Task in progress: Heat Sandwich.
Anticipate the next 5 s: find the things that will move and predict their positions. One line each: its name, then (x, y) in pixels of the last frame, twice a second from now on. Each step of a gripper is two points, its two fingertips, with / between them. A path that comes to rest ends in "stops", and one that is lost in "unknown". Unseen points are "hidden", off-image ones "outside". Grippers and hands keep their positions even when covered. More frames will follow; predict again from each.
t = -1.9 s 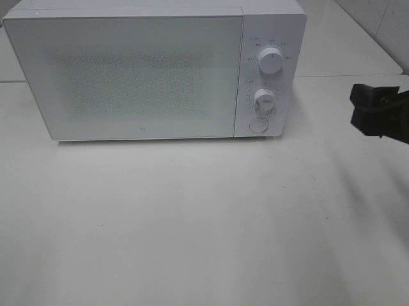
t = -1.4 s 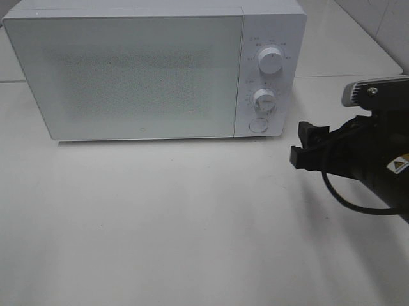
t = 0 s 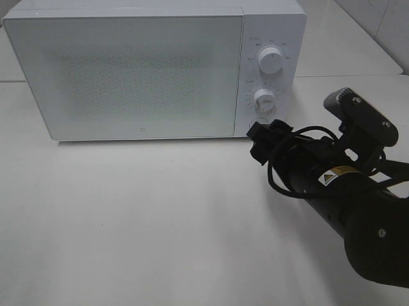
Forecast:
white microwave door: (131, 78) (131, 78) (131, 78) (131, 78) (131, 78) (131, 78) (131, 78) (131, 78) (131, 78) (118, 102) (87, 132)
black gripper: (254, 129)/(259, 133) (263, 135)/(266, 139) (272, 141)/(273, 146) (266, 141)/(266, 146) (254, 136)/(254, 142) (257, 127)/(257, 132) (259, 123)/(259, 128) (258, 122)/(258, 127) stops

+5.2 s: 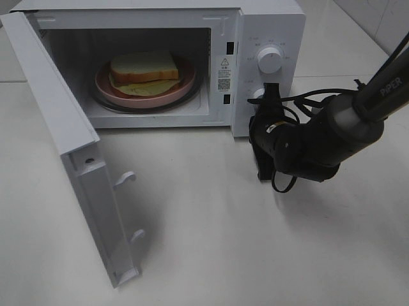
white microwave door: (70, 143) (63, 147) stops
black gripper: (256, 120)/(256, 125) (256, 119)/(256, 124) (257, 122)/(257, 127) (256, 128)/(256, 133) (240, 129)/(241, 134) (224, 130)/(227, 136) (228, 145)/(235, 140) (238, 163)/(249, 145) (247, 175)/(256, 143) (260, 180)/(256, 113) (255, 186)/(255, 104)

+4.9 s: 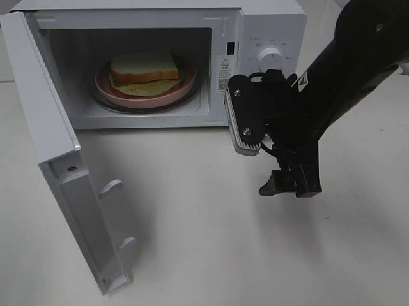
sandwich: (144, 74) (144, 74) (144, 74) (144, 74) (144, 74) (144, 74) (144, 74) (145, 73) (149, 70) (149, 74) (146, 82)
black gripper: (261, 191)/(262, 108) (231, 163)/(228, 88) (200, 135)/(195, 67) (180, 130)/(176, 70) (169, 127)/(167, 73) (159, 123)/(159, 76) (156, 119)/(157, 79) (158, 114)/(158, 85) (159, 102)/(159, 89) (161, 102)/(161, 96) (163, 109)/(163, 103)

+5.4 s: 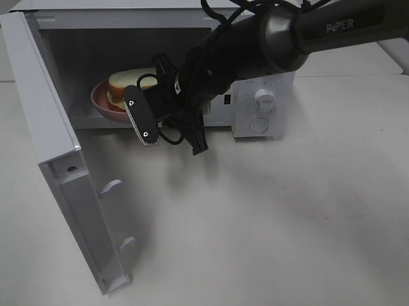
pink plate: (144, 96) (146, 96) (151, 101) (174, 114) (199, 127) (228, 138) (270, 147) (320, 151) (374, 144) (408, 144) (408, 137)
sandwich: (144, 89) (144, 88) (148, 92) (172, 103) (200, 116) (231, 125) (271, 133) (318, 137) (371, 132) (408, 135) hidden
black gripper: (165, 115)/(165, 109) (171, 120)/(170, 113) (180, 128)/(179, 120) (207, 146)/(204, 137) (235, 165)/(230, 155) (268, 182)/(261, 171) (310, 199)/(302, 184) (354, 207)/(345, 190) (396, 197)/(387, 183) outside outside

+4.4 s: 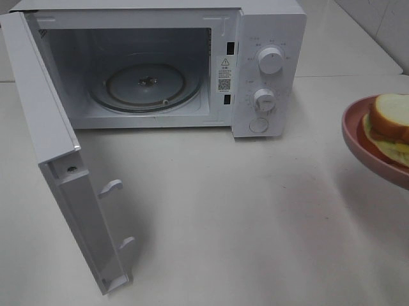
pink plate: (408, 145) (408, 137) hidden hidden hidden hidden (408, 207) stops
sandwich: (408, 135) hidden hidden hidden hidden hidden hidden hidden hidden hidden (408, 194)
black gripper: outside outside outside outside (408, 203)/(408, 190) (402, 214)/(404, 201) (393, 223)/(396, 210) (385, 217)/(390, 203) (374, 218)/(393, 198) (363, 219)/(397, 192) (355, 215)/(398, 185)

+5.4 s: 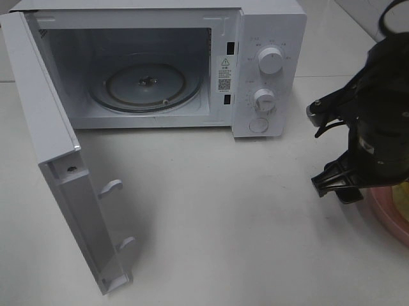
black gripper: (355, 200)/(391, 172) (351, 187)/(383, 182) (369, 205)/(406, 201) outside outside outside outside outside outside outside outside

